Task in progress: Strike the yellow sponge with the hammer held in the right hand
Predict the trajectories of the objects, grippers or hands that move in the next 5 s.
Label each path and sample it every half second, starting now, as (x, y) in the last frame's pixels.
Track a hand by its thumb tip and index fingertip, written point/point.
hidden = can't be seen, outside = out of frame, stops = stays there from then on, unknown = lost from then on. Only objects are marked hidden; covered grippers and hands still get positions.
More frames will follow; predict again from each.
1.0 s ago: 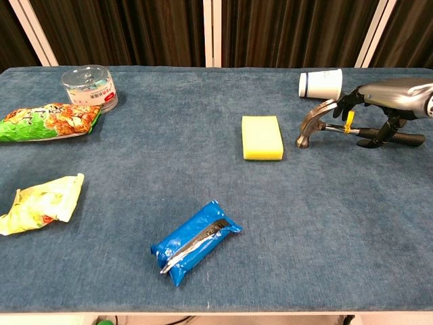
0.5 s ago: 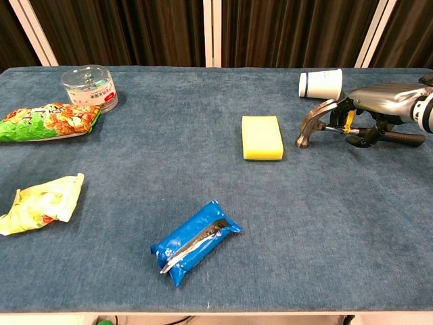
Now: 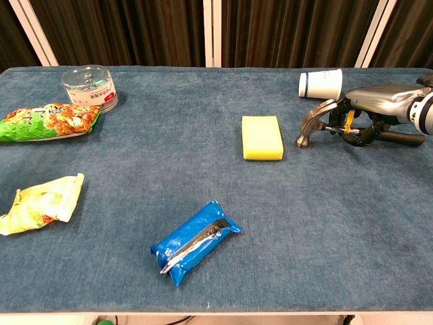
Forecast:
claw hammer with black handle: (354, 131) (355, 130) (356, 126) (357, 117) (353, 106) (330, 103) (317, 101) (313, 115) (339, 90) (349, 102) (337, 123)
right robot hand: (341, 134)/(332, 133) (343, 134)/(336, 135) (345, 131)/(338, 134) (346, 123)/(338, 127) (341, 112)/(330, 116) (317, 110)/(305, 114) (305, 109)/(294, 112) (301, 123)/(293, 128) (325, 99)/(317, 101) (340, 105)/(334, 82) (338, 115)/(332, 62)

